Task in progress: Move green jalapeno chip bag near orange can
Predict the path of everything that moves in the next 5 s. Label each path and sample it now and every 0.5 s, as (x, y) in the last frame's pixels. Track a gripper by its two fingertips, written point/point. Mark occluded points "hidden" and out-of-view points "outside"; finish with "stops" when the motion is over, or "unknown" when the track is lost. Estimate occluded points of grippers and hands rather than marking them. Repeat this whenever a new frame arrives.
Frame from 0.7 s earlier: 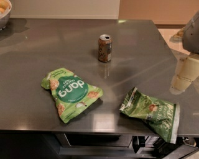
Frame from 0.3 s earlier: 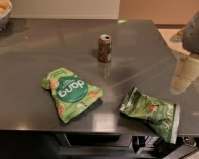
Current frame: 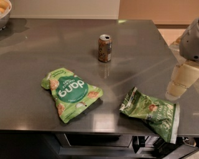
dark green jalapeno chip bag: (152, 113) (152, 113) (152, 113) (152, 113) (151, 111) (150, 107) (149, 96) (148, 83) (147, 69) (145, 57) (141, 55)
robot gripper: (171, 98)/(170, 47) (164, 110)/(167, 62) (160, 120)/(164, 72) (159, 124)/(162, 80) (157, 121)/(158, 90) (155, 114)/(156, 94) (154, 100)/(155, 87) (153, 86)/(155, 78) (151, 72)/(153, 65) (150, 60)/(151, 54) (145, 57)/(147, 52)

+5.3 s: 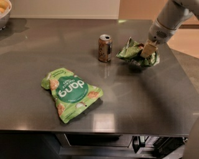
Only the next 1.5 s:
dark green jalapeno chip bag: (138, 54) (133, 54) (129, 54) (128, 58)
robot gripper: (142, 56)/(143, 51) (137, 56)/(139, 51) (133, 56)/(135, 51) (132, 59)/(134, 50)

